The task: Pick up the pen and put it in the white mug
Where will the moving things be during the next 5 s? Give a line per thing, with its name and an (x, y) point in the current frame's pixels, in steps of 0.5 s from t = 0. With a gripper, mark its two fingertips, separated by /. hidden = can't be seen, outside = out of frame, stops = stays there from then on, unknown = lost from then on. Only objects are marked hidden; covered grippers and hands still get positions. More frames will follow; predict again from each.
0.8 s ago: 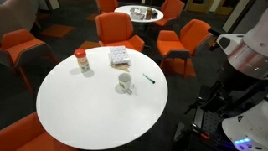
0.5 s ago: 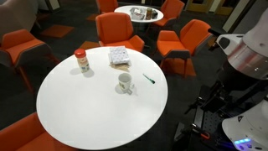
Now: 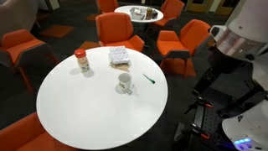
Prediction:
green pen with black cap: (149, 79) (149, 79) (149, 79) (149, 79) (149, 79) (149, 79) (148, 79) (142, 71) (133, 67) (122, 69) (119, 70)
gripper: (204, 81)/(194, 94) (186, 60)/(176, 67) (171, 64)/(162, 70) (165, 73)/(156, 78) (158, 75)/(150, 80) (154, 79)/(150, 82) (151, 81)/(150, 82) (145, 73)/(144, 73) (133, 66)/(132, 66) (125, 70)/(124, 71) (121, 72)/(120, 72)

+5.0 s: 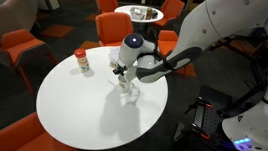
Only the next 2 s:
green pen with black cap: (119, 70) (121, 74) (122, 76) (124, 79) (124, 78)
gripper: (121, 72)/(120, 72) (122, 75)/(121, 76) (124, 74)/(122, 76) (128, 72)/(119, 78) (135, 68)/(123, 73)

